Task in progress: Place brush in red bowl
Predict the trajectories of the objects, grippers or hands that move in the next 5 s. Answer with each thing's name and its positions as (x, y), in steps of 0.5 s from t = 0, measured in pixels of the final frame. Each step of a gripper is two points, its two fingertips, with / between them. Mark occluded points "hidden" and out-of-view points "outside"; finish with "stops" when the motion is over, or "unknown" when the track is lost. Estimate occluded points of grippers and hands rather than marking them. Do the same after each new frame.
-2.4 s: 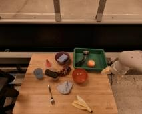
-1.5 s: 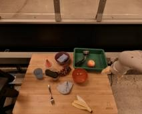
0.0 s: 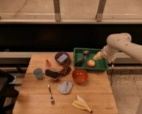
robot's right gripper: (95, 60)/(110, 63) (85, 57)/(98, 58) (84, 55)/(95, 56) (84, 55)/(95, 56) (83, 54)/(94, 55) (82, 54)/(92, 55) (81, 54)/(91, 55) (81, 54)/(91, 55) (81, 56)/(91, 57) (80, 58)/(89, 59) (80, 57)/(89, 60)

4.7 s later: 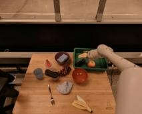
black-handled dish brush: (83, 59) (83, 59) (83, 59) (83, 59) (82, 59) (82, 58) (81, 57) (77, 53) (78, 51) (80, 50) (82, 50)
green plastic tray: (90, 60) (90, 60) (90, 60) (90, 60) (90, 60) (90, 60) (89, 59) (88, 57) (88, 56) stops
orange-red apple: (91, 64) (92, 64) (92, 65) (92, 65) (92, 65) (92, 64) (91, 64) (90, 61) (90, 60) stops
robot's right gripper: (80, 57)/(89, 60) (79, 57)/(88, 60) (78, 59)/(87, 62) (77, 61)/(85, 64) (76, 60)/(83, 65) (76, 60)/(83, 65) (76, 62)/(80, 64) (77, 60)/(78, 60) (80, 55)/(81, 55) (84, 53)/(85, 53) (88, 51)/(89, 51)

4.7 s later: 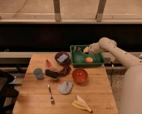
black-handled dish brush: (81, 50) (83, 49) (85, 49) (86, 50) (87, 52) (87, 53) (88, 56) (88, 60) (88, 64) (88, 68) (87, 71)
robot's right gripper: (86, 52)/(86, 52) (89, 51)/(90, 51) (90, 51)/(91, 51) (93, 51)/(94, 51) (94, 52)/(95, 53) (95, 53)/(96, 53) (96, 55)/(96, 56) (96, 59)/(97, 59) (97, 63)/(97, 64) (96, 67)/(96, 68) (95, 71)/(96, 72)

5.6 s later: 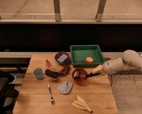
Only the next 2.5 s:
robot's right gripper: (95, 74)/(95, 74) (93, 74)/(94, 74) (91, 72)/(94, 76) stops

